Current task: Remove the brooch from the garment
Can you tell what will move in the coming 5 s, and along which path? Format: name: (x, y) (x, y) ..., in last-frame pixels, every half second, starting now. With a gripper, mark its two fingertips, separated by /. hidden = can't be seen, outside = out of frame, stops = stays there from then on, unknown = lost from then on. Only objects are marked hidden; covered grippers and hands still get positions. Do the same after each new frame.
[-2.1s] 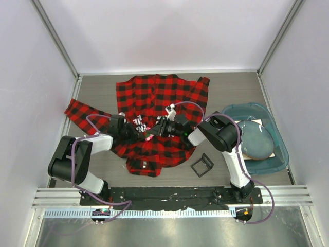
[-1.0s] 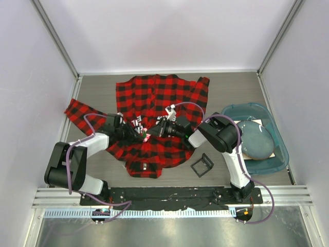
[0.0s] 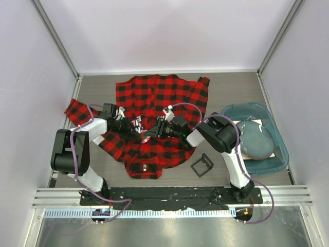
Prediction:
pink flower brooch with green centre: (145, 137) (145, 137) (144, 137) (144, 137) (144, 137) (143, 137) (142, 137) (140, 136) (139, 136) (145, 139) (140, 129)
robot's left gripper: (138, 137)/(140, 136) (137, 135)/(140, 133) (137, 133)/(141, 131) (136, 134)/(141, 133) (136, 134)/(141, 132) (136, 135)/(141, 133) (137, 135)/(140, 134) (131, 133)/(136, 131) (124, 139)/(126, 136) (117, 142)/(120, 137) (123, 129)/(128, 126)
robot's right gripper: (144, 134)/(147, 134) (145, 135)/(145, 135) (144, 135)/(144, 135) (144, 135)/(144, 135) (143, 135)/(143, 136) (143, 136)/(143, 136) (143, 136)/(143, 136) (144, 136)/(144, 136) (140, 135)/(140, 135) (148, 138)/(148, 138) (141, 127)/(141, 127)

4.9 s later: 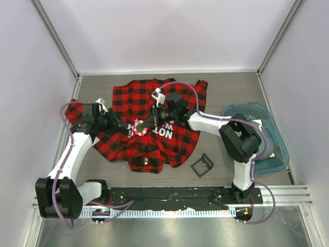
pink flower brooch with green centre: (140, 128) (140, 136) (144, 140) (142, 144) (141, 145) (144, 143) (156, 131) (157, 129) (158, 127) (158, 124) (157, 121)
robot's left gripper: (122, 129)/(127, 125) (127, 142)/(129, 140) (127, 156)/(128, 154) (126, 158)/(127, 156) (122, 147)/(124, 145) (128, 127)/(132, 123) (140, 120)/(142, 116) (150, 122)/(151, 120) (155, 126)/(155, 126) (154, 120)/(154, 120) (154, 120)/(154, 120)
robot's right gripper: (142, 127)/(143, 127) (142, 134)/(144, 134) (148, 137)/(153, 137) (145, 140)/(148, 139) (144, 141)/(146, 141) (148, 138)/(148, 138) (161, 127)/(161, 127) (162, 125)/(162, 125) (163, 122)/(163, 122) (160, 123)/(162, 124) (158, 119)/(159, 119)

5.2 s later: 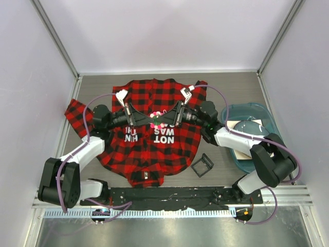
pink flower brooch with green centre: (157, 120) (156, 120) (158, 118) (159, 119) (160, 122) (161, 125) (161, 127) (162, 126) stops
robot's left gripper: (154, 120)/(154, 120) (151, 126)/(153, 123) (158, 129)/(159, 124) (160, 123)/(159, 118) (159, 117)/(158, 112) (146, 112)/(150, 110) (152, 128)/(154, 123) (158, 125)/(158, 125) stops
robot's right gripper: (156, 119)/(157, 119) (157, 118)/(158, 118) (158, 117)/(158, 117) (157, 119)/(157, 119) (156, 124)/(156, 125) (161, 126)/(161, 127) (161, 126)/(161, 126) stops

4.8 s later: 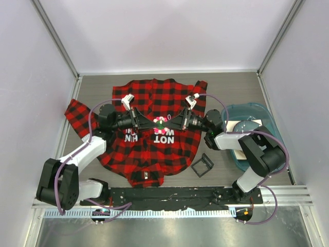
robot's right gripper: (163, 125)/(163, 125) (162, 123)/(162, 123) (161, 123)/(161, 123) (160, 125)/(160, 125) (160, 125)/(160, 126) (160, 125)/(160, 125) (160, 125)/(160, 125) (160, 125)/(160, 125) (160, 125)/(160, 125) (160, 121)/(161, 123) (157, 119)/(158, 121)

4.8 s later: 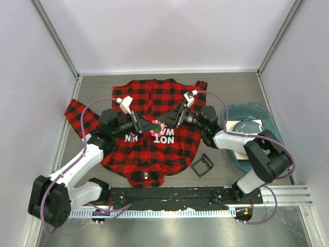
robot's left gripper: (157, 126)/(157, 125) (156, 126)/(157, 126) (156, 126)/(157, 125) (156, 124)/(157, 123) (156, 122)/(156, 122) (145, 121)/(147, 119) (150, 112)/(154, 111) (147, 118)/(152, 113) (148, 122)/(152, 117) (151, 120)/(153, 116) (154, 120)/(156, 116)
robot's right gripper: (158, 118)/(159, 121) (157, 120)/(157, 121) (160, 122)/(160, 122) (160, 124)/(160, 125) (157, 128)/(157, 129) (156, 129)/(156, 129) (155, 130)/(155, 130) stops

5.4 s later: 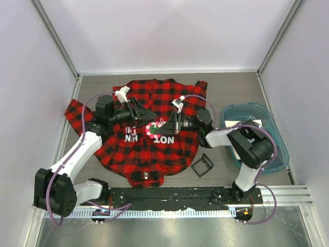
robot's left gripper: (154, 119)/(156, 115) (148, 119)/(153, 114) (145, 124)/(150, 119) (149, 129)/(151, 124) (150, 124)/(150, 124) (150, 123)/(150, 123) (150, 123)/(150, 123) (150, 123)/(150, 123) (147, 127)/(149, 124) (144, 131)/(152, 127) (147, 125)/(153, 122)
robot's right gripper: (155, 133)/(155, 133) (155, 133)/(155, 134) (155, 133)/(155, 134) (154, 133)/(154, 133) (155, 129)/(155, 129) (155, 123)/(156, 125) (154, 123)/(155, 125) (152, 123)/(153, 124) stops

